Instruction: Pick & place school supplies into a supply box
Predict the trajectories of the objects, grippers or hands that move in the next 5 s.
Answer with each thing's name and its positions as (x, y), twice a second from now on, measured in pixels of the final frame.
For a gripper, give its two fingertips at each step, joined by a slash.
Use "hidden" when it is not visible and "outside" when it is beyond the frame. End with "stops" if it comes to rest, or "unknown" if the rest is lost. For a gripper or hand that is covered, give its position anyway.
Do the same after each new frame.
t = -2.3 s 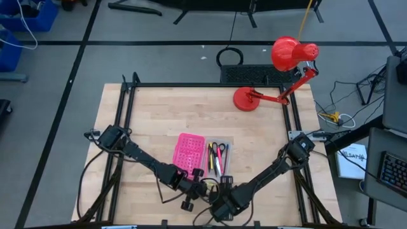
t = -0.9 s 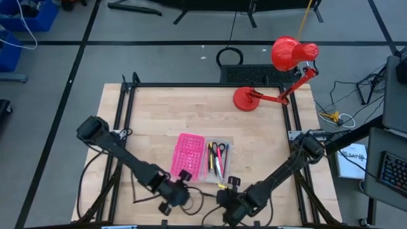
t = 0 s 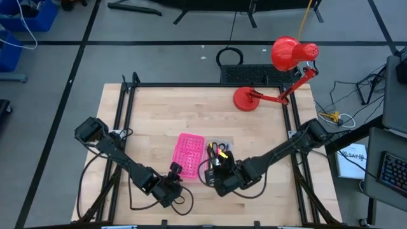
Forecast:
robot's left gripper: (183, 181)/(181, 185) (182, 185)/(179, 190) (179, 191)/(176, 195) (183, 189)/(181, 193) (180, 180)/(180, 181) (141, 143)/(141, 143) (157, 147)/(157, 147) (154, 147)/(154, 147) (155, 150)/(155, 150) stops
robot's right gripper: (212, 169)/(213, 169) (211, 166)/(212, 166) (209, 166)/(213, 166) (207, 165)/(212, 161) (217, 158)/(218, 156) (249, 145)/(249, 145) (250, 140)/(250, 140) (254, 140)/(254, 140) stops

